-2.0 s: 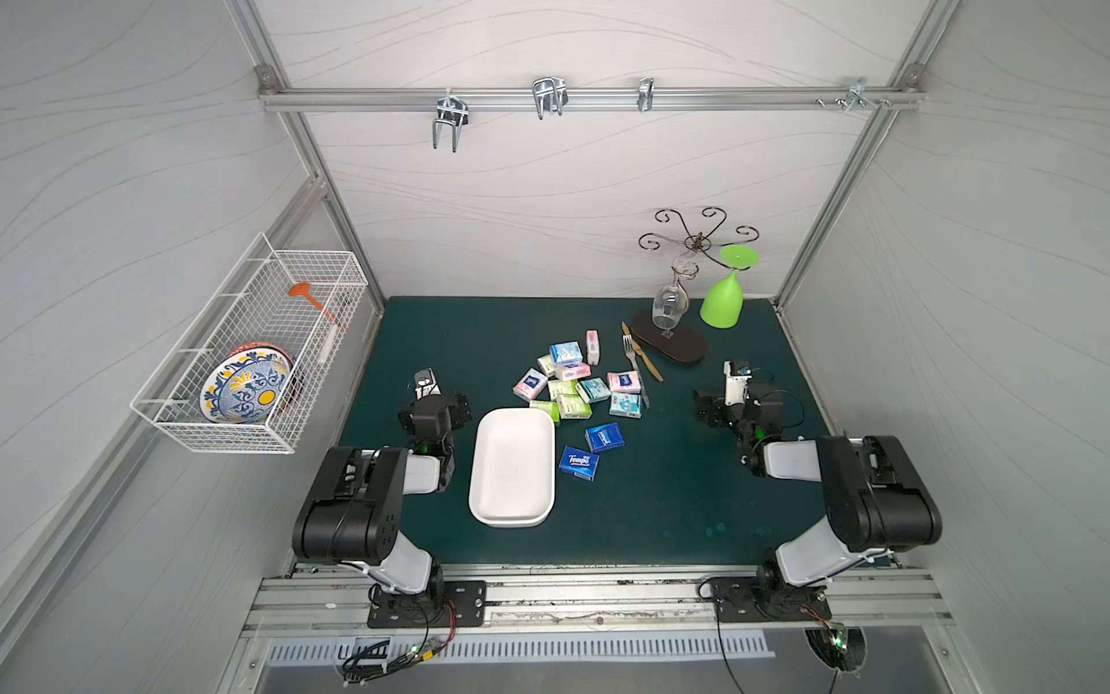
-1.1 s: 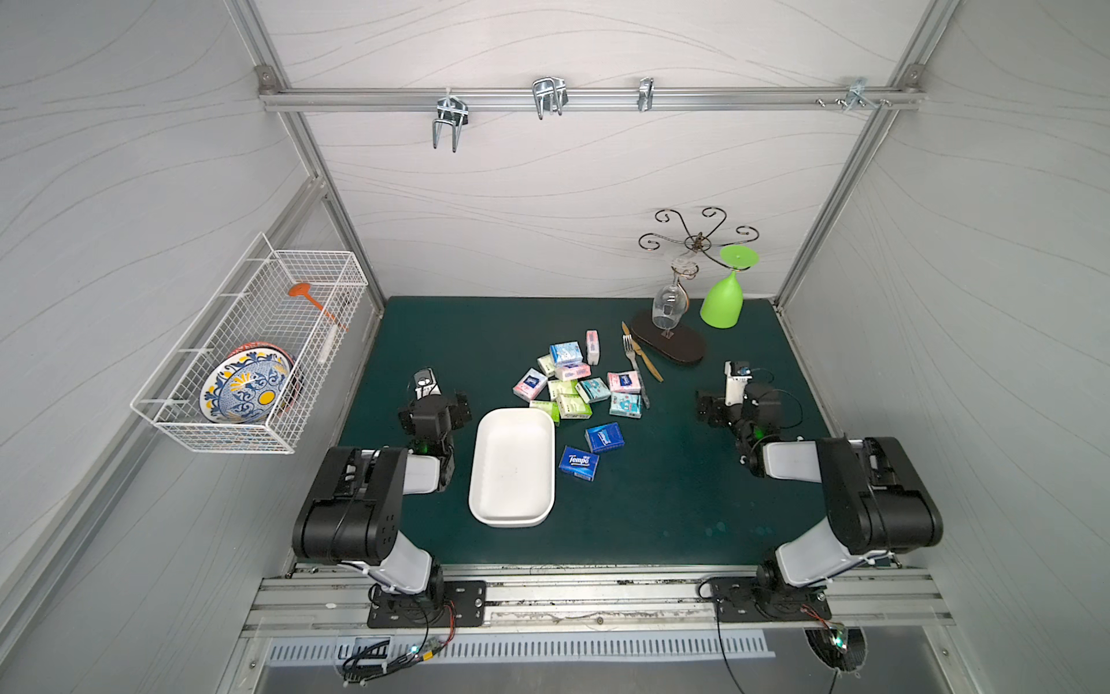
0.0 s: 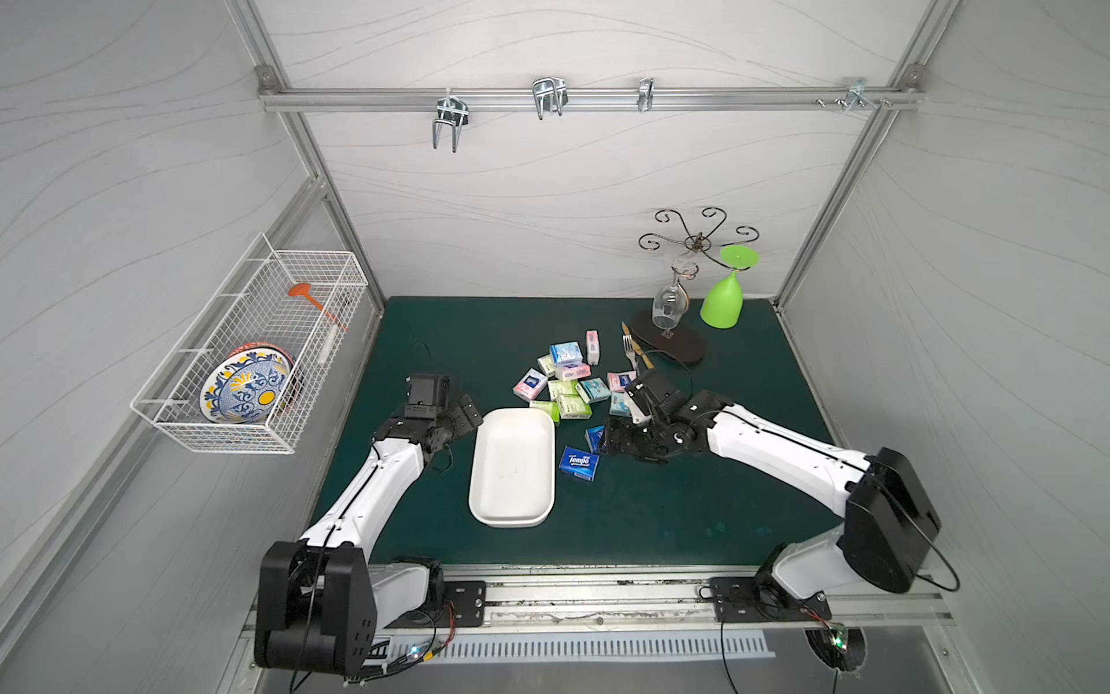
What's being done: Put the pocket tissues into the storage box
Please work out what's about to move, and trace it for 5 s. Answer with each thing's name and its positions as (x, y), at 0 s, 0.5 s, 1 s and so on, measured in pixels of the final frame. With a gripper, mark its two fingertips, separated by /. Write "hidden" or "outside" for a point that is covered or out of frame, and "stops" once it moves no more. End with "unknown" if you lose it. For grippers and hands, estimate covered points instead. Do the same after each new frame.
white storage box: (513, 467) (513, 467) (510, 467) (508, 467) (508, 467) (508, 467) (511, 467) (530, 468) (546, 468) stops
dark blue tissue pack: (579, 463) (579, 463) (577, 464) (578, 465) (583, 465) (560, 446) (530, 455) (550, 448) (569, 441) stops
robot's left gripper: (435, 436)/(472, 412) (439, 440)/(477, 418) (443, 448)/(481, 427) (447, 450)/(485, 428) (460, 471)/(494, 444) (450, 445)/(485, 419) (431, 431)/(468, 405) (441, 441)/(477, 414) (461, 460)/(494, 431) (465, 465)/(497, 436) (467, 454)/(500, 428)
robot's right gripper: (600, 447)/(634, 454) (572, 463)/(600, 451) (561, 483)/(581, 448) (567, 481)/(581, 446) (570, 468)/(580, 451) (540, 435)/(557, 428) (511, 456)/(529, 455) (536, 454)/(555, 453) (555, 437)/(576, 432) (553, 435)/(582, 427) (605, 417)/(620, 416)

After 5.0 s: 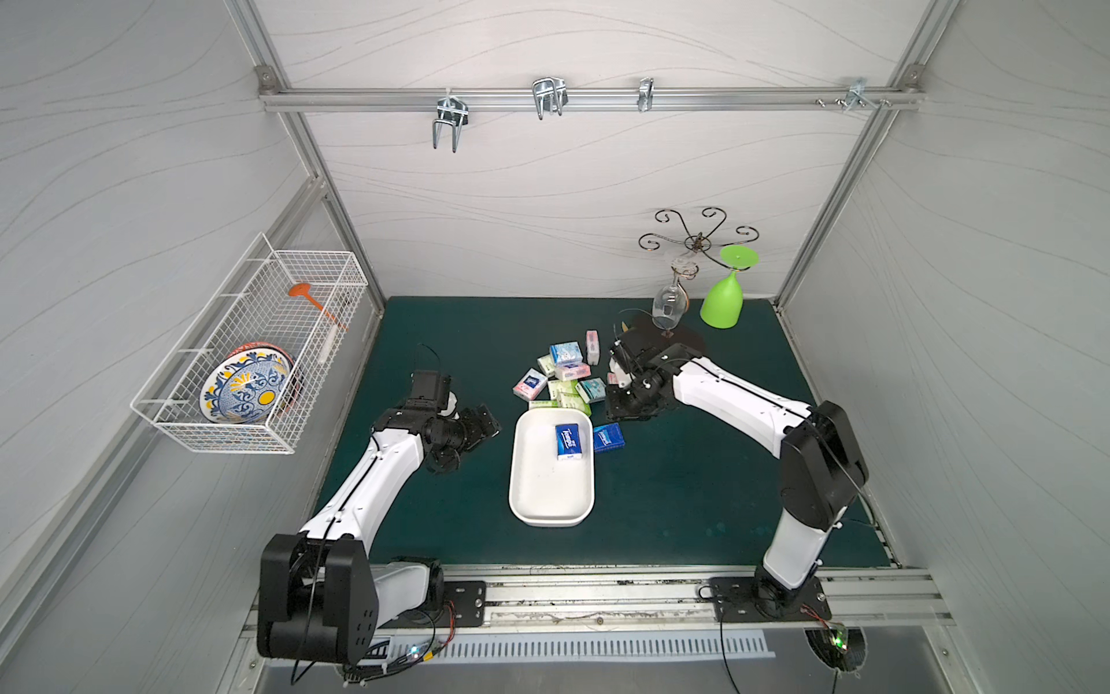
robot's right gripper: (605, 417)/(620, 416) (595, 414)/(606, 413) (598, 430)/(611, 429) (605, 448)/(625, 447) (596, 451)/(624, 431) (594, 452)/(618, 426) (607, 442)/(633, 420) (607, 461)/(632, 431) (605, 458)/(624, 434) (614, 450)/(628, 439) (574, 435)/(591, 433)

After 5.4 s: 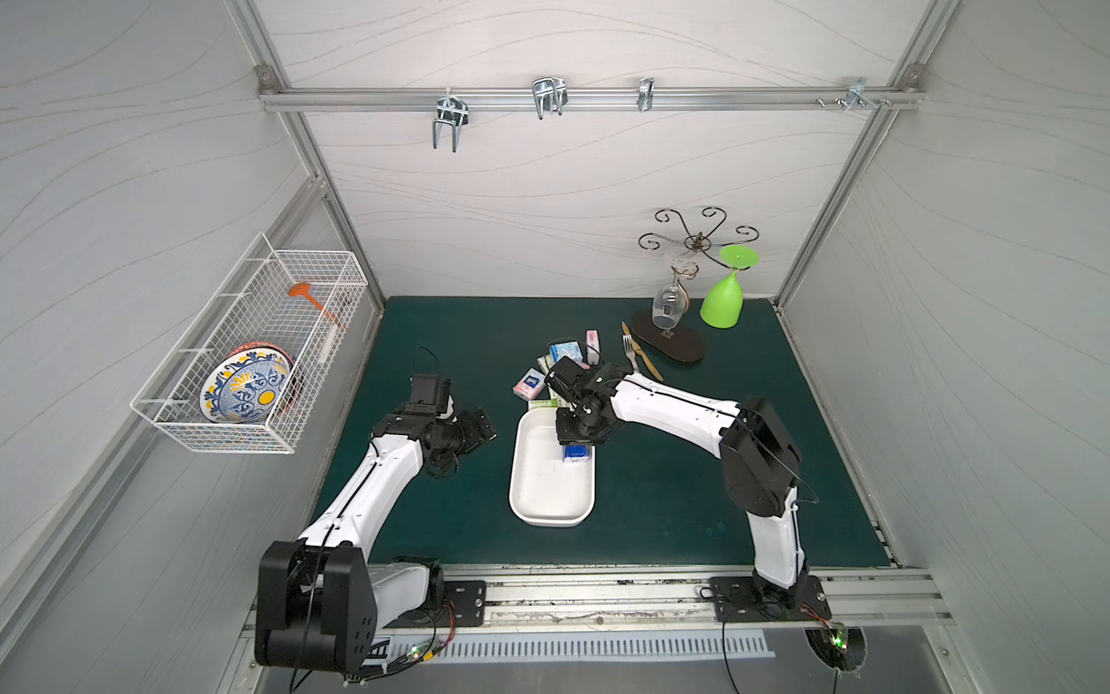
teal tissue pack: hidden hidden (624, 404) (624, 404) (624, 404) (626, 408) (632, 423) (636, 436) (634, 438) (620, 440) (586, 442)
robot's right gripper: (562, 441)/(581, 441) (559, 426)/(589, 427) (578, 401)/(610, 401) (617, 397)/(647, 397) (602, 393)/(630, 388) (597, 402)/(624, 393) (600, 425)/(629, 414) (610, 436)/(642, 419) (618, 447)/(641, 429) (620, 437)/(635, 430) (560, 434)/(577, 430)

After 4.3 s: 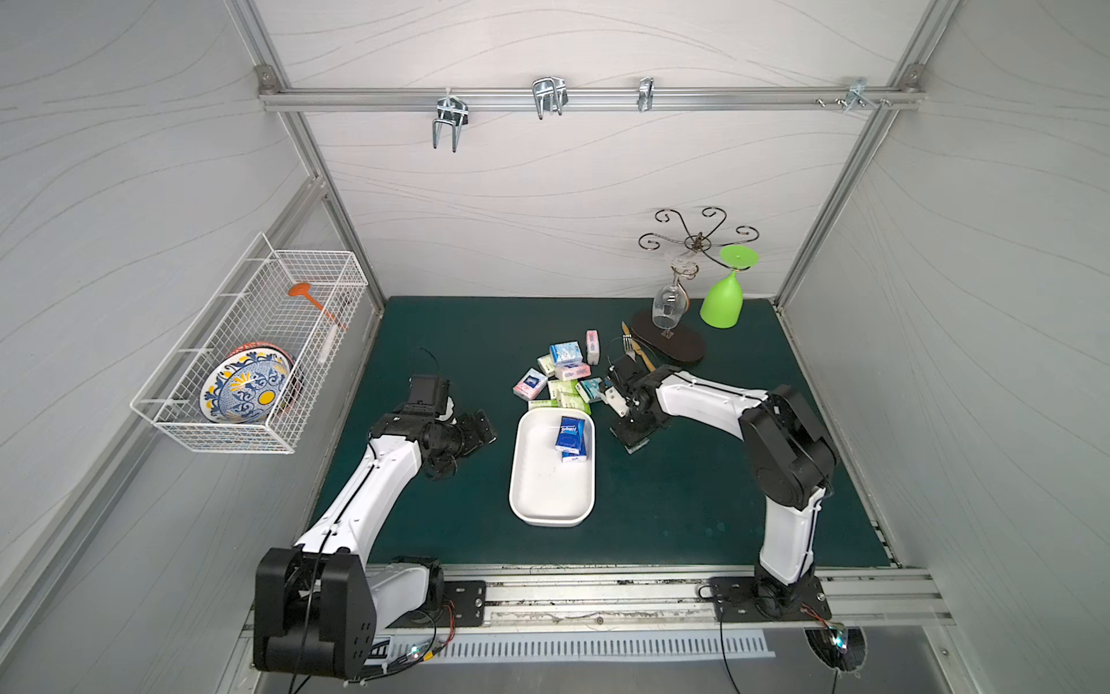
teal tissue pack: (633, 439) (600, 441) (566, 443) (546, 444) stops
robot's left gripper: (462, 459)/(496, 434) (465, 454)/(499, 429) (461, 450)/(495, 425) (456, 451)/(491, 427) (456, 450)/(491, 427) (456, 451)/(492, 428) (458, 439)/(494, 418) (483, 396)/(516, 386) (510, 375)/(542, 377) (518, 384)/(546, 389) (520, 388)/(539, 392)
robot's right gripper: (621, 441)/(636, 431) (595, 428)/(611, 424) (533, 443)/(550, 441) (534, 443)/(553, 445) (533, 436)/(557, 439) (533, 428)/(563, 430) (543, 408)/(575, 412) (584, 422)/(616, 425) (620, 420)/(651, 426) stops

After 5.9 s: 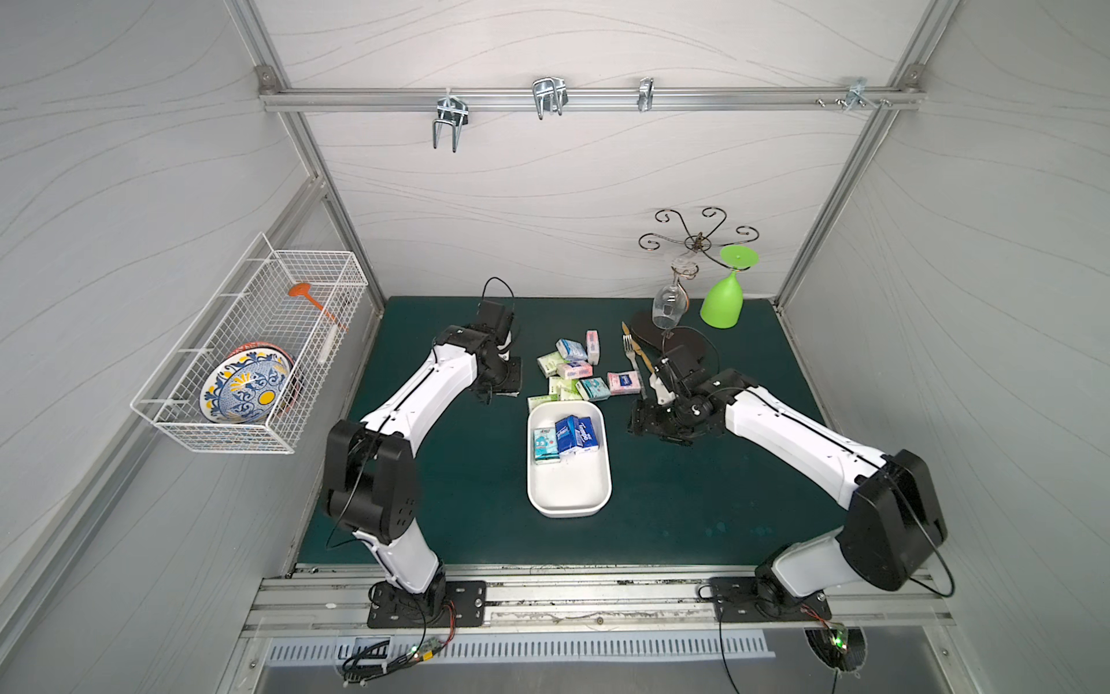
pink tissue pack: (505, 383) (531, 431) (541, 441) stops
robot's left gripper: (501, 386)/(519, 385) (529, 450)/(547, 446) (541, 444)/(559, 441) (537, 442)/(556, 439) (533, 439)/(559, 435) (524, 420)/(552, 417) (489, 418)/(516, 411) (489, 429)/(516, 421) stops
robot's right gripper: (626, 430)/(658, 437) (624, 439)/(656, 446) (626, 439)/(659, 446) (628, 441)/(661, 447) (630, 443)/(664, 449) (616, 411)/(647, 418) (596, 394)/(618, 417) (587, 376)/(602, 404) (589, 383)/(594, 396) (596, 378)/(601, 384) (592, 387)/(600, 390)

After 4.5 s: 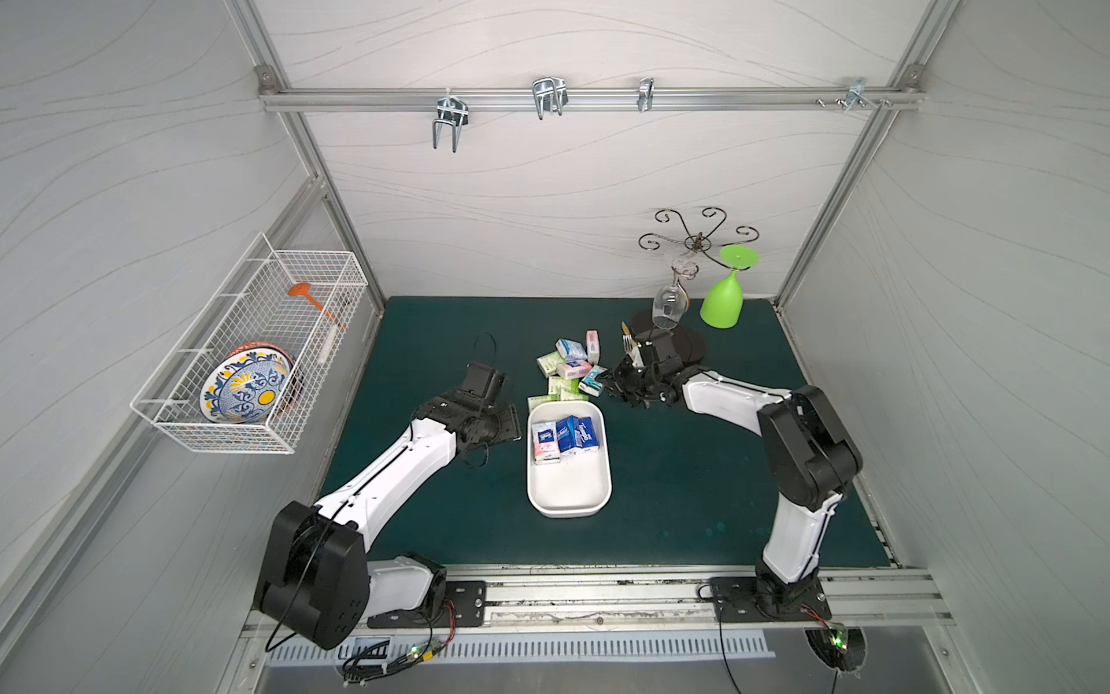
teal tissue pack: (593, 380) (589, 402) (587, 416) stops
robot's right gripper: (596, 378)/(601, 384) (592, 387)/(600, 390) (580, 426)/(589, 427) (581, 420)/(596, 420) (589, 412)/(610, 410) (587, 403)/(615, 401) (626, 374)/(653, 393) (622, 374)/(640, 400) (616, 366)/(630, 391) (619, 375)/(626, 387) (634, 377)/(642, 385)

